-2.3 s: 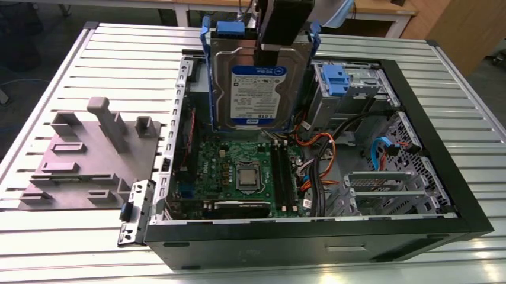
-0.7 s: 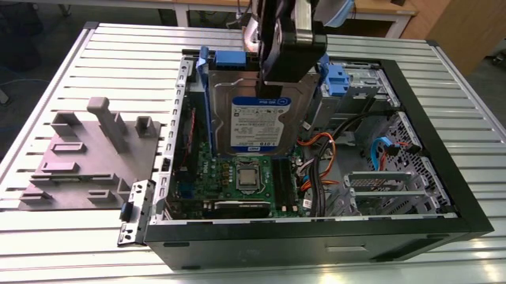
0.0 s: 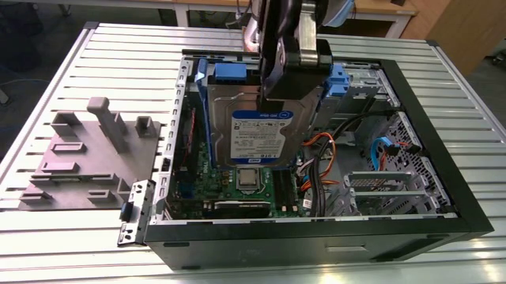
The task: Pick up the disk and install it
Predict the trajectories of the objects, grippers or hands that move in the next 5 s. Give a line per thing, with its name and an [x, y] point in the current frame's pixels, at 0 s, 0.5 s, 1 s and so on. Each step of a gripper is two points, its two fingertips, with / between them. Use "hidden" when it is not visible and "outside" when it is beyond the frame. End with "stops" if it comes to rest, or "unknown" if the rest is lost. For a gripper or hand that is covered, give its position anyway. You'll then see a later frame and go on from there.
hard disk in blue caddy: [260, 117] [260, 120] [261, 121] [261, 121] [263, 121] [270, 121] [280, 121] [292, 121] [305, 122] [317, 122] [328, 122]
gripper: [267, 86]/[269, 105] [267, 92]/[269, 112] [267, 93]/[269, 112] [267, 93]/[269, 112] [268, 93]/[271, 112] [276, 93]/[278, 112] [285, 93]/[288, 113] [296, 94]/[300, 113] [309, 94]/[313, 113] [321, 94]/[326, 114] [332, 95]/[338, 114]

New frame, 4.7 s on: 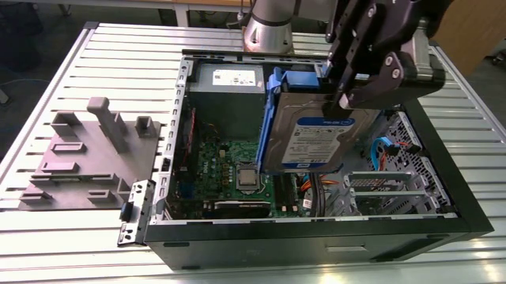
hard disk in blue caddy: [322, 122] [332, 123] [342, 123] [352, 123] [361, 123] [368, 124] [374, 126] [376, 131] [382, 133] [397, 134] [409, 136]
gripper: [325, 95]/[331, 114] [337, 95]/[343, 114] [347, 95]/[354, 114] [359, 96]/[366, 115] [370, 96]/[378, 115] [381, 96]/[389, 115] [384, 97]/[392, 116] [386, 103]/[395, 122] [392, 105]/[401, 125] [407, 106]/[417, 126] [423, 108]/[433, 127]

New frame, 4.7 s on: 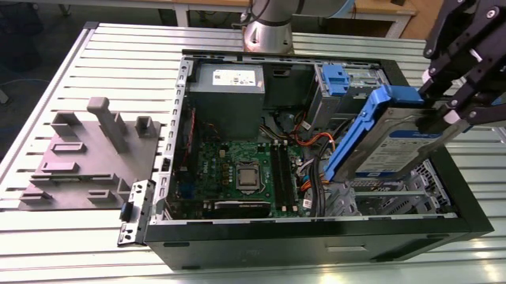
hard disk in blue caddy: [403, 135] [414, 136] [422, 138] [427, 140] [430, 142] [432, 144] [433, 146] [432, 147] stops
gripper: [413, 107]/[424, 127] [428, 108]/[439, 128] [435, 110]/[446, 129] [444, 111]/[456, 131] [444, 114]/[455, 134] [446, 117]/[458, 136] [449, 119]/[460, 138] [447, 121]/[459, 140] stops

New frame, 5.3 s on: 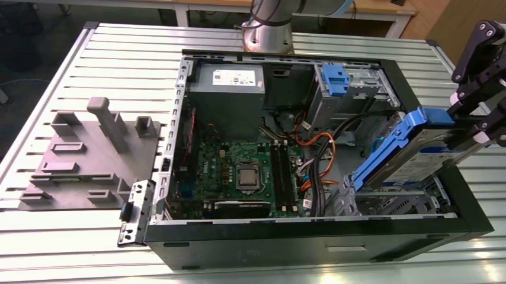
hard disk in blue caddy: [429, 149] [426, 151] [423, 153] [420, 155] [417, 157] [415, 159] [413, 161] [410, 163] [407, 165] stops
gripper: [444, 125]/[456, 144] [444, 126]/[455, 144] [439, 130]/[450, 149] [435, 135]/[445, 153] [430, 139]/[440, 158] [426, 143]/[436, 161] [426, 143]/[436, 161] [424, 145]/[434, 163] [420, 149]/[429, 167] [417, 154]/[425, 171] [413, 157]/[421, 175]

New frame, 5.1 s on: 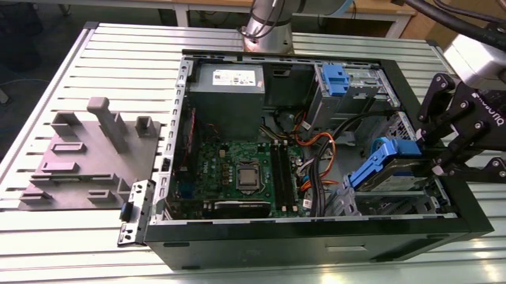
hard disk in blue caddy: [404, 167] [405, 166] [407, 165] [408, 165] [407, 166] [399, 171] [389, 178] [377, 188] stops

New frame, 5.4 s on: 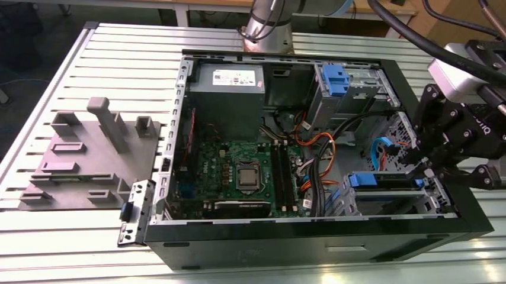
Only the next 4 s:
gripper: [408, 159]/[418, 180] [412, 167]/[414, 172] [413, 169]/[413, 170] [410, 172]/[410, 172] [405, 175]/[405, 176] [401, 179]/[401, 179] [396, 181]/[396, 182] stops

